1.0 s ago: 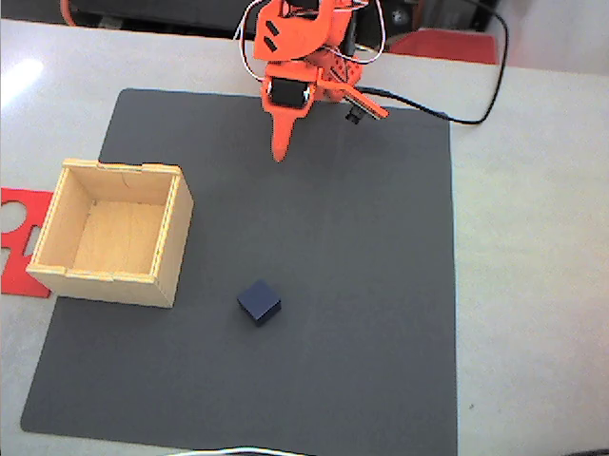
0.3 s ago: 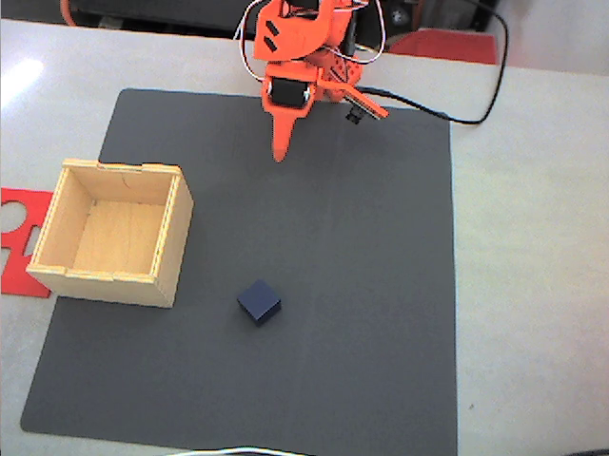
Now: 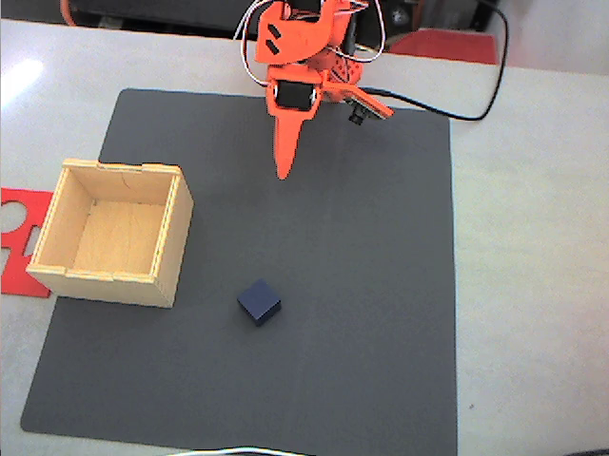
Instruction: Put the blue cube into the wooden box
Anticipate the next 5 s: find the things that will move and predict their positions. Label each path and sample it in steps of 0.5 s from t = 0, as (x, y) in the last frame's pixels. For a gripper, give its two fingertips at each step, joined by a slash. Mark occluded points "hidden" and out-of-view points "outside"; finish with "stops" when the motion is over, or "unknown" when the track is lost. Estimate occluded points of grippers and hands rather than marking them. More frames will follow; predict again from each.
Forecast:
dark blue cube: (259, 303) (259, 303) (259, 303) (259, 303) (259, 303) (254, 302) (208, 273) (74, 155) (86, 192) (58, 160) (92, 203)
gripper: (280, 170)/(282, 179) (251, 208)/(255, 228) (232, 252)/(249, 285) (225, 282)/(251, 313) (243, 289)/(268, 325) (245, 305)/(256, 322) (208, 286)/(220, 303) (37, 134)/(28, 143) (84, 193)/(70, 207) (60, 161)/(40, 173) (95, 201)/(79, 216)

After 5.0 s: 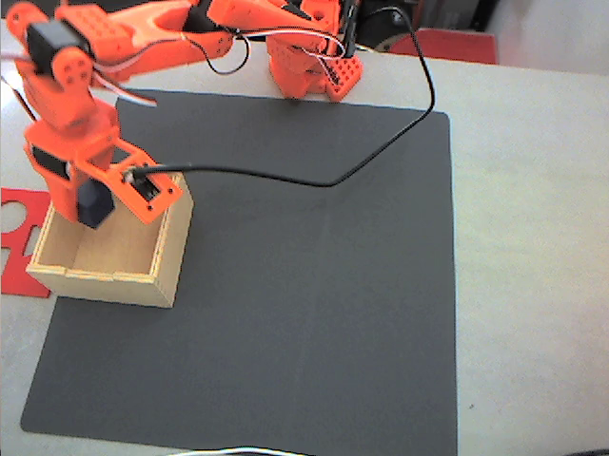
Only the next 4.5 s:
dark blue cube: (92, 203) (115, 221) (125, 231) (125, 237) stops
gripper: (95, 201)/(79, 216) (123, 221)/(110, 238) (129, 223)/(115, 241) (128, 223)/(110, 246) (104, 175)/(104, 175) outside outside (276, 100)/(276, 100) (303, 164)/(303, 164) (300, 170)/(300, 170)

